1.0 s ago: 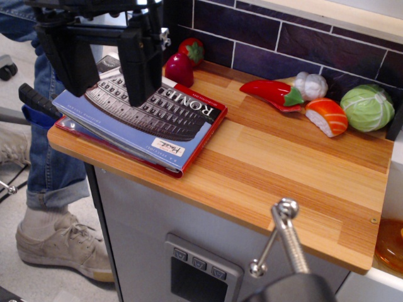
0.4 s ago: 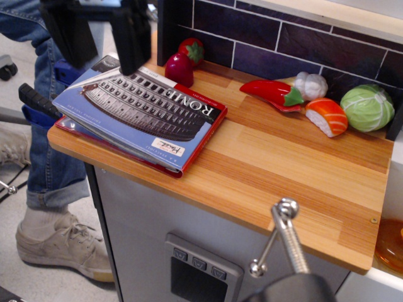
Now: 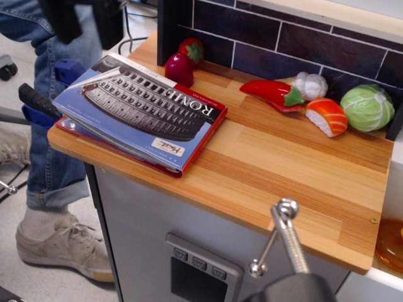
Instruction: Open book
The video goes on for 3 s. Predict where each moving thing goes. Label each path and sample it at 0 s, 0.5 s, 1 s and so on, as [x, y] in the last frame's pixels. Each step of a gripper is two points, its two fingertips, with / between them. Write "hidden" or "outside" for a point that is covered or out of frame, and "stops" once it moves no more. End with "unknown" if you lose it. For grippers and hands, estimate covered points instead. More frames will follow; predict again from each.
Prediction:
blue and red Rome book: [141, 115] [141, 115] [141, 115] [141, 115] [140, 111] [147, 100] [154, 98]
black robot gripper: [72, 40]/[109, 46] [55, 67]/[88, 73] [65, 82]/[97, 89] [65, 91]/[100, 100] [64, 82]/[101, 91] [80, 55]/[125, 56] [139, 58]/[183, 38]

